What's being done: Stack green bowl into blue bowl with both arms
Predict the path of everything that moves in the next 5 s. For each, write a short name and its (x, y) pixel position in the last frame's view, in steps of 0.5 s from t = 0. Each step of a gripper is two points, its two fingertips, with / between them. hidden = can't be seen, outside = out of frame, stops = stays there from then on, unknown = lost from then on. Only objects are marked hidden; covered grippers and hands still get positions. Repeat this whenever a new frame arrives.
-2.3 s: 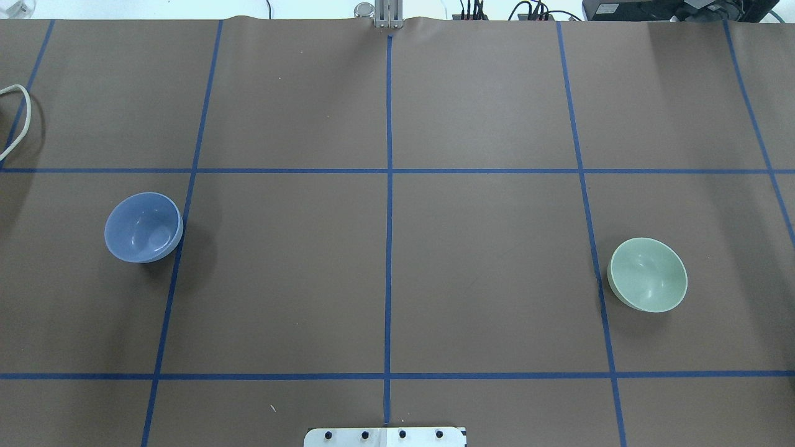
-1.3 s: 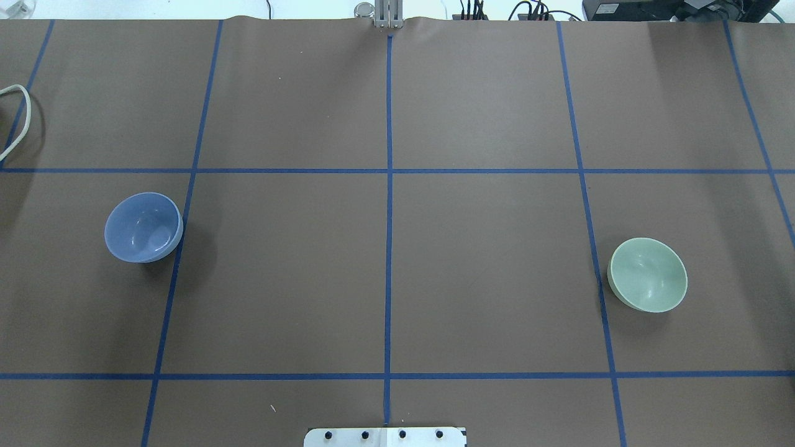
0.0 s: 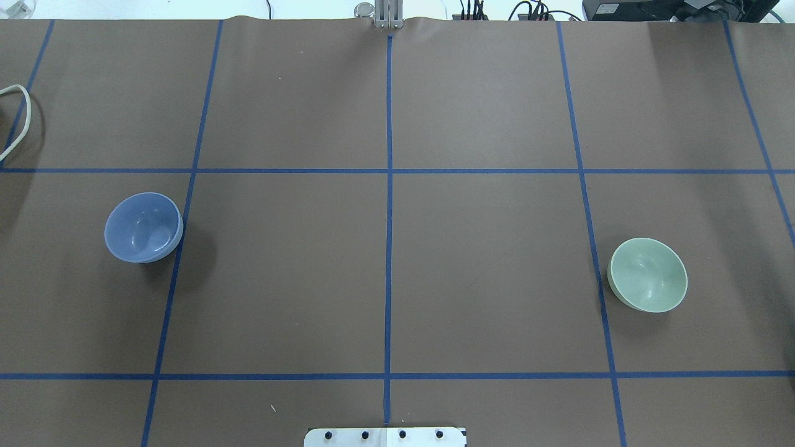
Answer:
blue bowl: (144, 227) (144, 227) (144, 227) (144, 227) (147, 228) (193, 203) (294, 201) (373, 218) (385, 228) stops
robot's left gripper: outside outside (46, 192)/(87, 200) (90, 212)/(127, 220) (117, 222)/(122, 223) (150, 202)/(152, 203) (256, 197)/(258, 197) (341, 220)/(343, 220) (351, 230)/(353, 230) (345, 231)/(361, 231) (316, 214)/(362, 213)
robot's right gripper: outside outside (756, 149)/outside (740, 154)/(789, 149) (740, 155)/(789, 150) (740, 155)/(788, 150) (739, 154)/(788, 149) stops

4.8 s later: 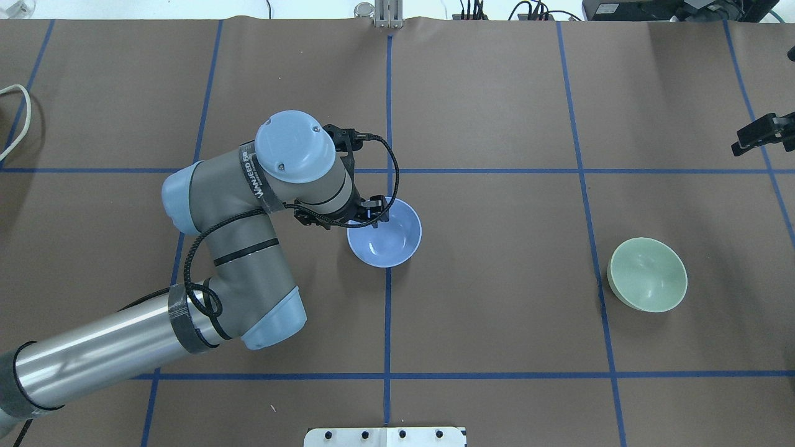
green bowl: (647, 274) (647, 274) (647, 274) (647, 274) (648, 273) (649, 269) (629, 250) (596, 219) (559, 191) (454, 191) (397, 213)
robot's left gripper: (332, 224)/(371, 223) (251, 183)/(298, 184) (84, 142)/(129, 150) outside outside outside outside outside outside outside outside
robot's right gripper: (737, 151)/(785, 146) (718, 153)/(763, 145) (688, 165)/(730, 153) (674, 201)/(713, 184) (666, 242)/(701, 223) (668, 257)/(685, 248) (670, 258)/(672, 257) (657, 240)/(658, 239) (589, 188)/(591, 188) (489, 191)/(492, 191) (428, 217)/(430, 217)

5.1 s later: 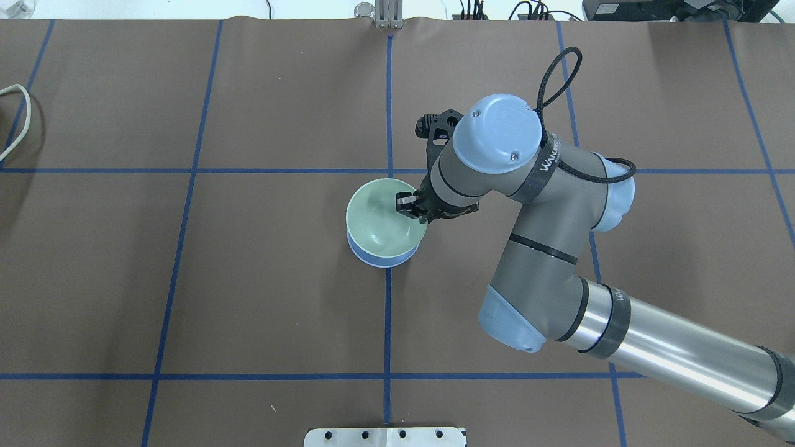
green bowl: (386, 217) (384, 225) stops
robot's right gripper: (423, 219)/(426, 219) (419, 227)/(421, 227) (419, 233)/(421, 233) (419, 233)/(421, 233) (419, 233)/(422, 233) (418, 232)/(420, 232) (402, 223)/(433, 223) (413, 185)/(460, 187) (514, 134)/(562, 132) (691, 129)/(739, 117) outside

